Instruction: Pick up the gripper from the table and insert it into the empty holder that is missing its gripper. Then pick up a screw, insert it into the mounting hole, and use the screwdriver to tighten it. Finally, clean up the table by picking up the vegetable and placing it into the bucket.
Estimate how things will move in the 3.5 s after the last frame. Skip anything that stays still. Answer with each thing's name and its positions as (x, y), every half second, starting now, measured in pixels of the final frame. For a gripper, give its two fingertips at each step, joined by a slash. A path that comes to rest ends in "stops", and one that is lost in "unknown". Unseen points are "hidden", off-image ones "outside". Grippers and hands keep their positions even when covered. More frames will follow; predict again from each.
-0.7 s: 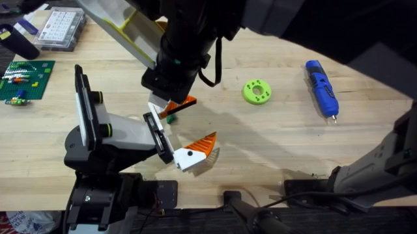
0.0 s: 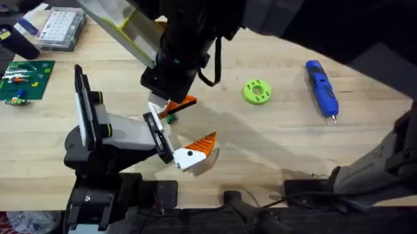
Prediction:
right gripper: (164, 101)/(168, 99) (163, 96)/(167, 94) (162, 92)/(166, 90) (164, 96)/(167, 94) (163, 99)/(167, 97) stops

